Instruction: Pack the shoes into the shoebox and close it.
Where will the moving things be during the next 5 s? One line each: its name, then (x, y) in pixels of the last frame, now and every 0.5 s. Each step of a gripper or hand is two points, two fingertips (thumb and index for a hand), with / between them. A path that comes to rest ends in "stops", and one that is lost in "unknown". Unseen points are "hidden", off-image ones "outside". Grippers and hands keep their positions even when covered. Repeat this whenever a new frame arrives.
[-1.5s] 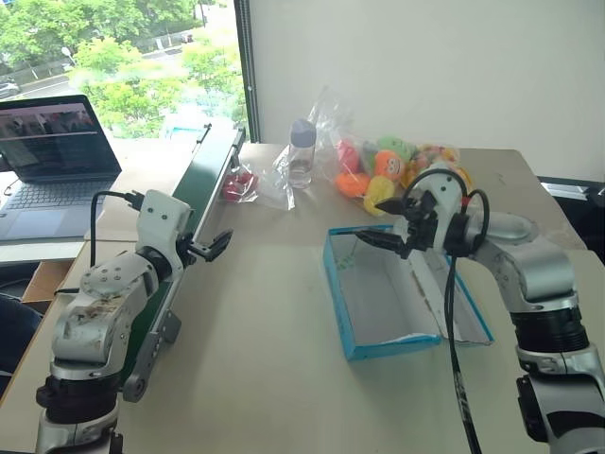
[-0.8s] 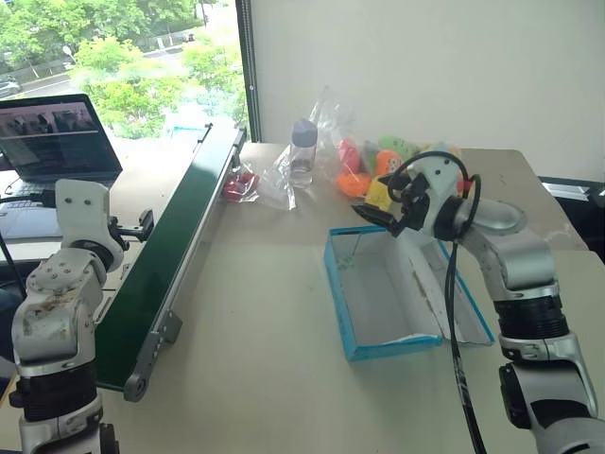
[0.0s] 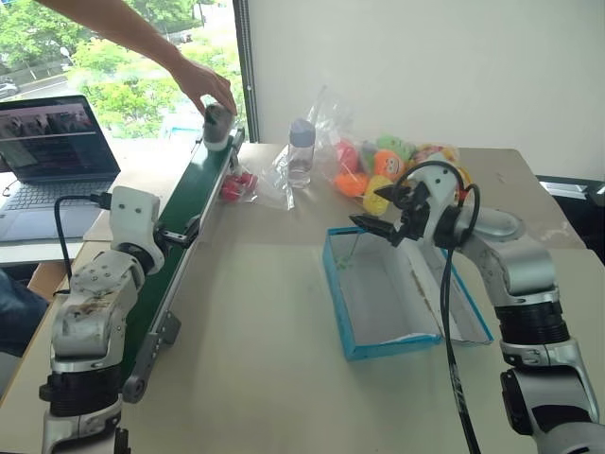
grey shoe with white sole: (218, 127) (208, 153) (198, 180) (188, 199) (186, 207) (243, 169) (297, 147) (330, 133) (349, 140) (368, 147) (379, 220)
left gripper: (199, 216)/(153, 209) (201, 217)/(155, 211) (202, 219)/(158, 213) (199, 223)/(165, 216) (195, 229)/(175, 221) (247, 198)/(226, 190) (297, 180)/(274, 170) (321, 171)/(297, 159) (314, 190)/(285, 171) (307, 208)/(274, 183) (310, 239)/(280, 207)
right gripper: (349, 217)/(373, 191) (341, 220)/(365, 195) (332, 224)/(356, 198) (330, 225)/(353, 199) (333, 224)/(356, 199) (337, 194)/(356, 176) (343, 160)/(356, 151) (351, 137)/(361, 135) (362, 143)/(370, 139) (372, 148)/(378, 144) (378, 215)/(384, 210)

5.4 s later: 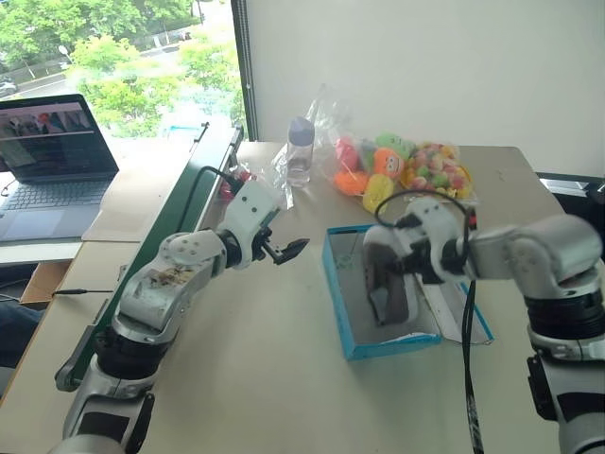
grey shoe with white sole: (389, 277) (393, 295) stops
grey shoe with white sole: hidden hidden hidden hidden hidden (209, 136) (201, 153) (187, 182) (173, 211) (176, 227) (218, 194)
left gripper: (310, 239)/(280, 209) (305, 242)/(277, 213) (273, 232)/(239, 209) (236, 220)/(194, 205) (217, 220)/(174, 210) (199, 221)/(154, 216) (187, 220)/(144, 216) (180, 216)/(139, 213) (173, 213)/(135, 210) (173, 228)/(153, 223) (210, 203)/(197, 196)
right gripper: (383, 268)/(389, 261) (380, 283)/(387, 274) (357, 231)/(379, 211) (332, 220)/(357, 194) (319, 224)/(344, 199) (307, 228)/(330, 204) (300, 232)/(323, 208) (299, 239)/(320, 214) (297, 246)/(317, 219) (298, 249)/(318, 221) (304, 200)/(318, 190)
human hand: outside outside outside outside outside (171, 83)/(187, 76) (83, 72)/(96, 77) outside outside outside outside

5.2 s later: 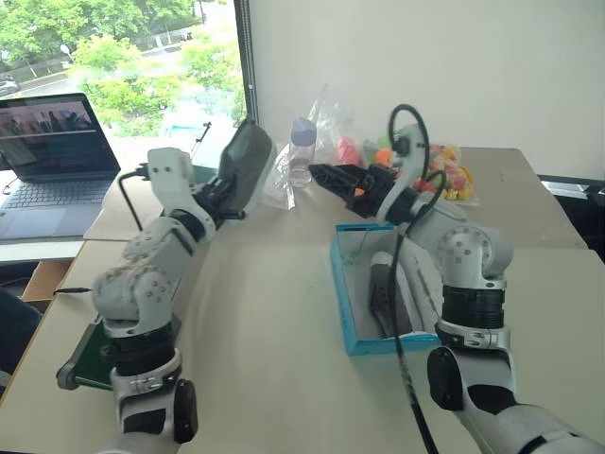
grey shoe with white sole: (243, 169) (326, 161) (335, 185) (348, 216) (361, 246) (366, 284) (369, 297) stops
left gripper: (234, 181)/(220, 174) (320, 181)/(306, 171) (314, 197)/(300, 187) (309, 218)/(295, 208) (304, 239)/(290, 229) (295, 237)/(281, 227) (290, 239)/(276, 230) (296, 256)/(283, 242) (314, 265)/(307, 248) (325, 271)/(320, 243) (317, 277)/(313, 237)
right gripper: (308, 167)/(318, 169) (304, 160)/(315, 157) (325, 185)/(331, 181) (341, 211)/(348, 207) (358, 237)/(365, 234) (358, 276)/(365, 271) (361, 288)/(371, 279) (353, 267)/(378, 249) (421, 284)/(441, 274) (463, 320)/(475, 316) (463, 324)/(471, 324)

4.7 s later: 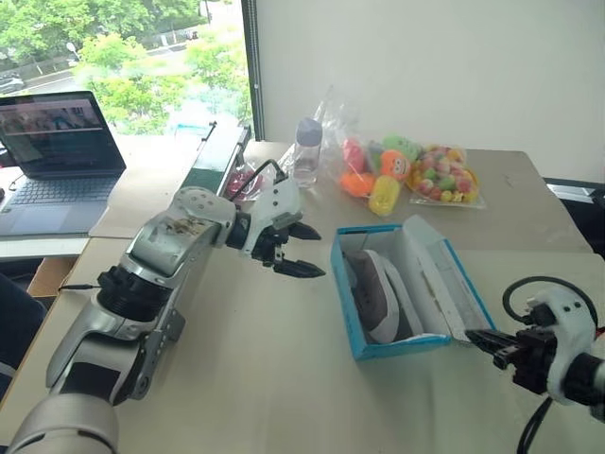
blue shoebox with hinged lid: (409, 290) (409, 290) (409, 290) (409, 290) (409, 290) (403, 279) (404, 268) (388, 276) (380, 284) stops
left gripper: (326, 273)/(321, 238) (311, 280)/(308, 236) (315, 288)/(310, 245) (309, 291)/(304, 249) (302, 291)/(297, 250) (302, 290)/(297, 249) (301, 290)/(294, 248) (297, 285)/(290, 243) (294, 281)/(285, 238) (293, 271)/(281, 228) (307, 228)/(287, 185)
right gripper: (465, 333)/(475, 331) (462, 318)/(468, 319) (521, 302)/(527, 302) (480, 362)/(485, 360) (465, 359)/(470, 358) (457, 321)/(461, 319) (468, 277)/(473, 274) (440, 241)/(444, 238) (372, 248)/(376, 245) (355, 253)/(360, 249) (373, 221)/(378, 218)

